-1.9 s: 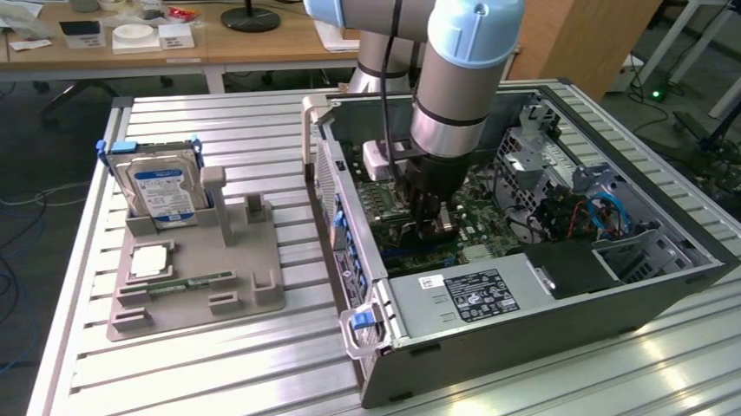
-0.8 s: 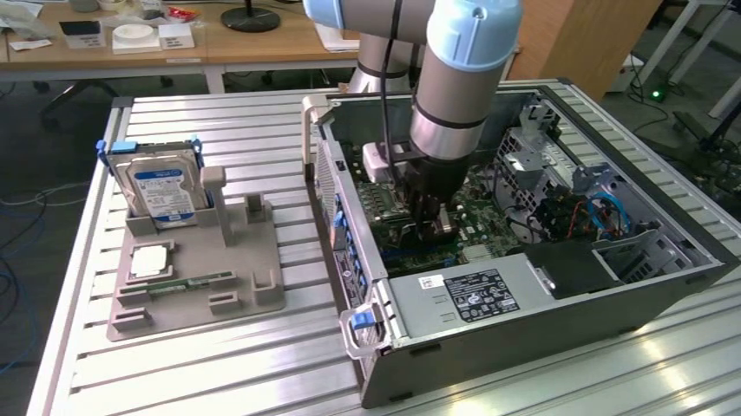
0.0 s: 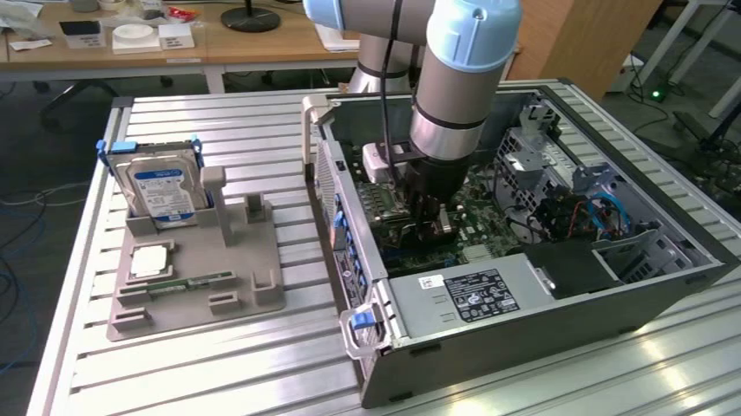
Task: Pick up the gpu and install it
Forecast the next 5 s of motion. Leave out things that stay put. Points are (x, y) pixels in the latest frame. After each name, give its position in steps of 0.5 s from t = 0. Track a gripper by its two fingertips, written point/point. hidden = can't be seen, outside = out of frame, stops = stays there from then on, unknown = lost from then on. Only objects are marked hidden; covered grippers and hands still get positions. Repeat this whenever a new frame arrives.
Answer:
gripper: (413, 235)/(417, 244) (413, 235)/(417, 244) (413, 235)/(417, 244) (413, 232)/(419, 245) (416, 224)/(422, 237) (419, 215)/(425, 228) (421, 209)/(427, 222) (422, 213)/(425, 219) stops

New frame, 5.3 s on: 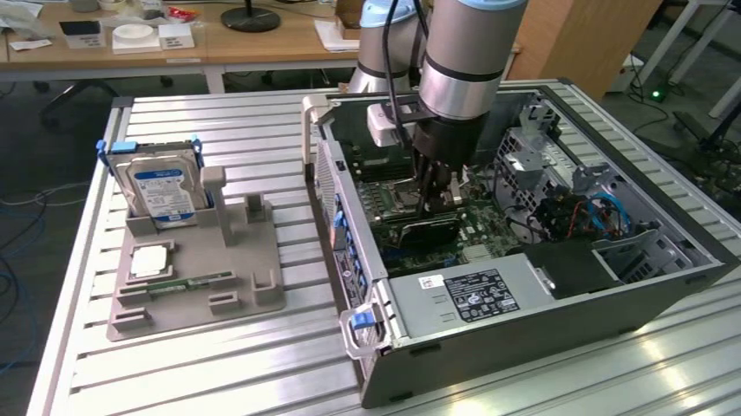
gripper: (424, 215)/(424, 216) (420, 216)/(420, 216) (408, 218)/(409, 218) (406, 218)/(406, 219) (404, 218)/(404, 218) (405, 212)/(405, 213) (402, 213)/(402, 213) (395, 214)/(395, 214) (387, 214)/(387, 215) (383, 212)/(383, 212) (376, 210)/(376, 210)

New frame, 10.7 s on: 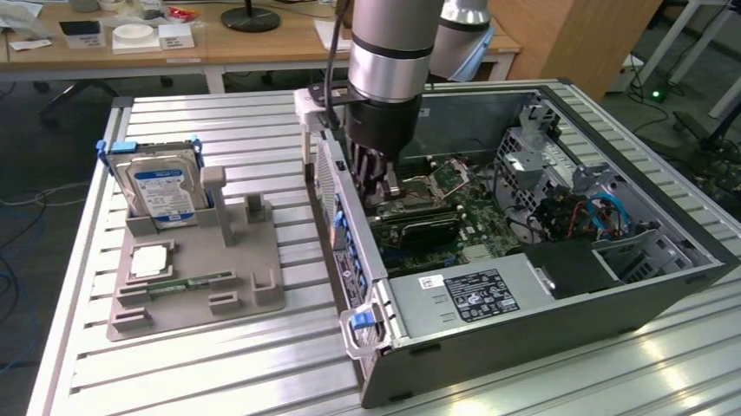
gripper: (364, 214)/(364, 214) (363, 217)/(363, 217) (364, 220)/(364, 220) (366, 223)/(366, 223) (370, 224)/(370, 224) (370, 226)/(370, 226) (370, 230)/(370, 230) (372, 226)/(372, 227) (373, 224)/(373, 225) (380, 223)/(381, 223) (390, 222)/(391, 222)

